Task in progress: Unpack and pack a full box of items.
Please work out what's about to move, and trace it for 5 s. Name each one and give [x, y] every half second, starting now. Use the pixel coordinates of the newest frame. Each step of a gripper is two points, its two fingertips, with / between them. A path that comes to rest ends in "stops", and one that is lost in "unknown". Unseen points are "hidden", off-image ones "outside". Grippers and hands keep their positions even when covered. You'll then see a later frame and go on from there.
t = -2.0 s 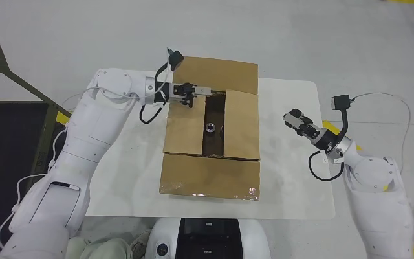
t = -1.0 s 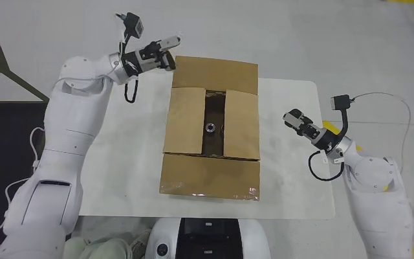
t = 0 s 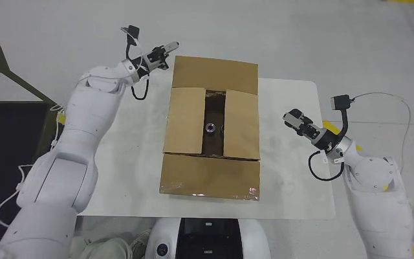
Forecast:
brown cardboard box: [212, 128] [212, 128] [212, 126] [213, 128] [213, 132] [212, 138] [212, 142] stops
robot's left gripper: [169, 59]/[177, 44] [174, 65]/[182, 45] [184, 61]/[182, 33] [186, 52]/[175, 20] [189, 60]/[174, 26] [192, 78]/[184, 47] [188, 95]/[187, 70] [185, 102]/[187, 78] stops

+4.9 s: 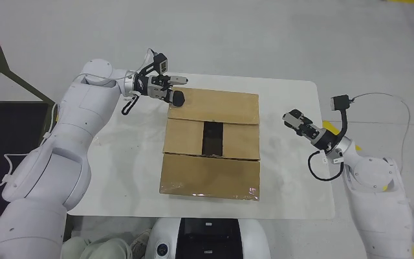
brown cardboard box: [212, 142] [212, 142] [212, 142] [212, 142] [212, 136] [213, 127] stops
robot's right gripper: [285, 116]/[288, 114] [283, 135]/[282, 142] [269, 162]/[270, 169] [255, 172]/[254, 181] [259, 172]/[249, 179] [261, 156]/[252, 161] [262, 134]/[255, 140] [259, 119]/[255, 128] [260, 119]/[257, 125] [256, 113]/[255, 121] [258, 108]/[256, 123]

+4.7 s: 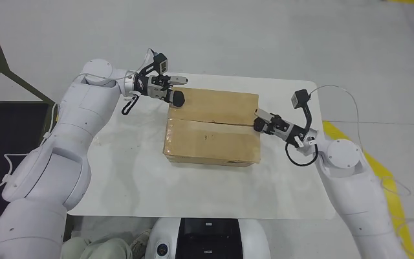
robot's left gripper: [183, 102]/[186, 79] [183, 102]/[186, 79] [183, 102]/[186, 79] [183, 102]/[186, 79] [185, 102]/[188, 78] [176, 90]/[169, 65] [157, 83]/[139, 60] [143, 101]/[120, 82] [143, 101]/[120, 82] [129, 102]/[95, 86] [133, 123]/[104, 109]
robot's right gripper: [257, 110]/[256, 121] [257, 108]/[256, 124] [261, 106]/[257, 123] [256, 103]/[253, 121] stops

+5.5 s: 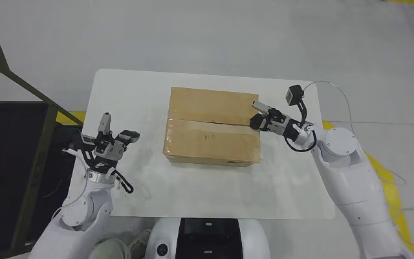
robot's left gripper: [134, 127]/[105, 114] [147, 146]/[129, 133] [154, 131]/[138, 116] [151, 118]/[128, 106] [153, 107]/[128, 99] [169, 105]/[144, 101] [201, 114]/[191, 114] [230, 122]/[235, 127] [210, 118]/[210, 127] [151, 107]/[143, 109] [149, 123]/[140, 110]

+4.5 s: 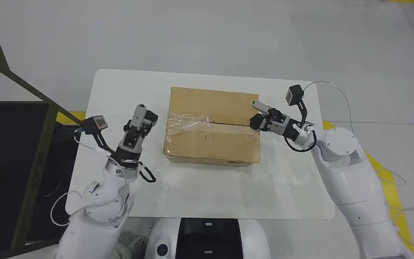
robot's left gripper: [151, 107]/[143, 109] [149, 123]/[140, 110] [172, 127]/[159, 113] [209, 129]/[198, 119] [180, 114]/[158, 108] [130, 107]/[109, 98] [108, 93]/[89, 79] [112, 90]/[96, 75] stops
robot's right gripper: [254, 102]/[252, 121] [254, 102]/[252, 121] [254, 102]/[252, 121] [254, 102]/[252, 121] [254, 102]/[252, 121] [254, 102]/[252, 121] [254, 102]/[252, 121] [254, 102]/[252, 121] [253, 103]/[251, 122] [258, 94]/[249, 117] [222, 92]/[216, 119]

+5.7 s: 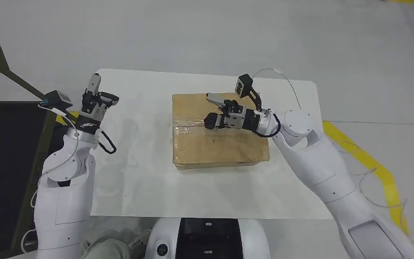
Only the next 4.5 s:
robot's right gripper: [208, 94]/[205, 121] [176, 96]/[183, 123] [163, 100]/[176, 124] [176, 100]/[188, 124] [202, 101]/[213, 126] [228, 97]/[237, 123] [253, 95]/[259, 124] [276, 86]/[277, 116] [244, 78]/[245, 103] [192, 91]/[200, 115]

